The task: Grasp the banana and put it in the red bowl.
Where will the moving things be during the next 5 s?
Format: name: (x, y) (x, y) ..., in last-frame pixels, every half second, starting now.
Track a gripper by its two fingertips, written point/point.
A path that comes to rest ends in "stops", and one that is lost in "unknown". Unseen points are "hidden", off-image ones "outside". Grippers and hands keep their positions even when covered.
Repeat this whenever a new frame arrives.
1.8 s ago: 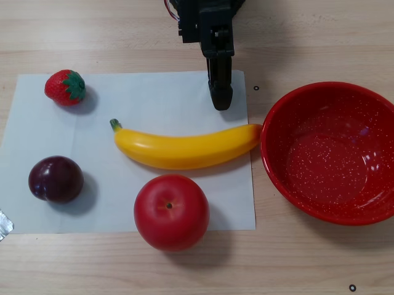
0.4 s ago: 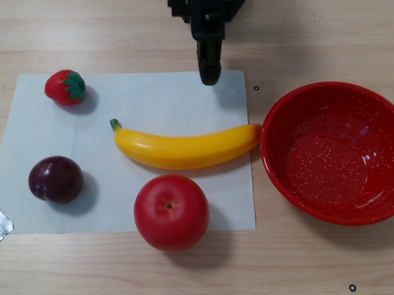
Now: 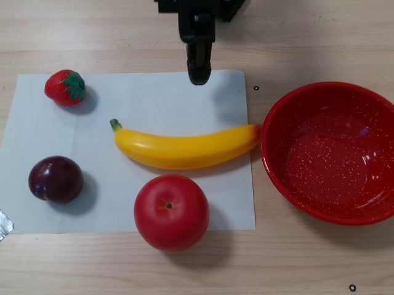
yellow banana: (186, 149) (186, 149) (186, 149) (186, 149) (186, 149) (186, 149) (185, 149) (183, 149) (176, 135) (165, 106) (167, 77)
black robot gripper: (199, 82)/(199, 80) (195, 103)/(196, 94) (194, 119)/(196, 119) (195, 127)/(199, 156) (195, 130)/(200, 172) (195, 133)/(202, 180) (194, 134)/(200, 180) (192, 136)/(197, 179) (182, 127)/(186, 166) (168, 106)/(170, 139) (174, 81)/(175, 112)

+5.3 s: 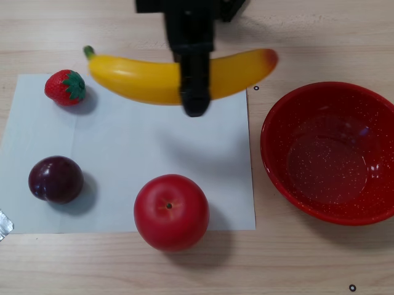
yellow banana: (180, 79) (275, 68) (317, 109) (351, 141) (349, 140) stops
black robot gripper: (195, 82)/(195, 114) (284, 49)/(319, 88) (308, 89)/(353, 123) (324, 119)/(373, 146) (311, 108)/(338, 126) (295, 101)/(305, 109) (270, 105)/(276, 112) (244, 110)/(248, 115) (223, 114)/(224, 117) (220, 115)/(222, 118) (223, 106)/(225, 109)

